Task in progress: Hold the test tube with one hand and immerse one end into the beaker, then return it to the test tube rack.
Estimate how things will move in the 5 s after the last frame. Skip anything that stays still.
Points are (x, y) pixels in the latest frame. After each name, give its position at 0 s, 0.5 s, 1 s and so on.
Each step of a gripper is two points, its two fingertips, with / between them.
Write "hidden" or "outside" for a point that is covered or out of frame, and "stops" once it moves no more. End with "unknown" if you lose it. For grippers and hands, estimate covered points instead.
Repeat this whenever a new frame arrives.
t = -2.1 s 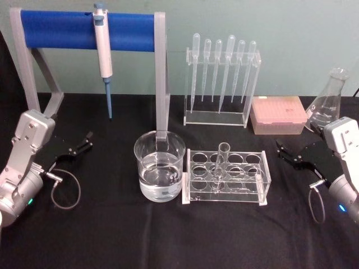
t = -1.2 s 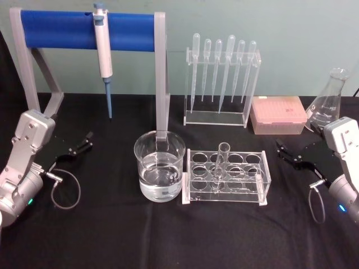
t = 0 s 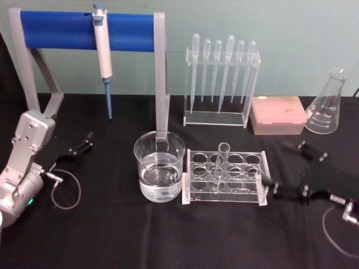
glass test tube: (220, 167) (220, 167) (220, 167) (220, 167) (220, 167) (221, 166) (221, 165) (224, 156) (229, 135) (232, 123) (234, 120)
robot's right gripper: (263, 185)/(282, 152) (239, 196)/(251, 159) (222, 184)/(233, 150) (211, 180)/(223, 146) (211, 179)/(222, 146) (213, 171)/(219, 152) (216, 166)/(219, 157) (218, 157)/(221, 149) (224, 131)/(226, 122) (229, 113)/(231, 105) (229, 118)/(231, 109)

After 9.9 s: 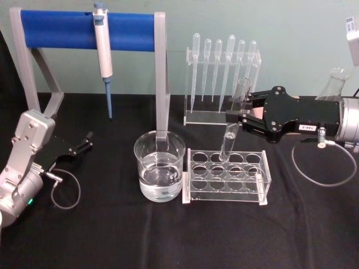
glass test tube: (234, 120) (234, 120) (234, 120) (234, 120) (234, 120) (234, 120) (234, 120) (234, 120) (234, 120) (220, 117) (196, 111)
robot's right gripper: (229, 117)/(231, 108) (229, 117)/(231, 108) (229, 117)/(231, 108) (229, 117)/(231, 108) (229, 117)/(231, 108) (229, 117)/(231, 108) (229, 117)/(231, 108) (229, 117)/(231, 108) (229, 117)/(231, 108) (229, 117)/(231, 108) (213, 104)/(215, 94)

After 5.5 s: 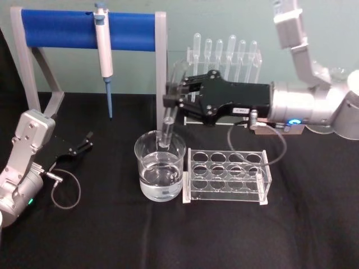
glass test tube: (172, 105) (168, 130) (165, 142) (164, 146) stops
robot's right gripper: (165, 103)/(167, 94) (161, 134)/(163, 125) (157, 143)/(158, 134) (158, 145)/(160, 136) stops

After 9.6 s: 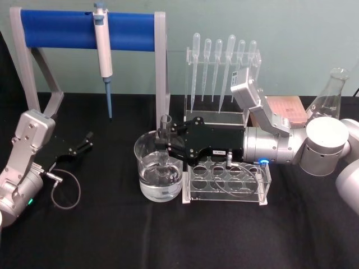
glass test tube: (164, 146) (164, 146) (165, 142) (171, 123) (182, 110) (212, 119) (218, 129) (224, 140) (228, 150) (224, 158) (224, 159)
robot's right gripper: (158, 146)/(161, 137) (158, 146)/(161, 137) (160, 144)/(162, 135) (164, 120)/(167, 112) (174, 105)/(176, 95) (213, 121)/(216, 111) (226, 133)/(229, 124) (225, 141)/(229, 133) (223, 148)/(226, 140) (219, 156)/(222, 148) (219, 157)/(222, 149)

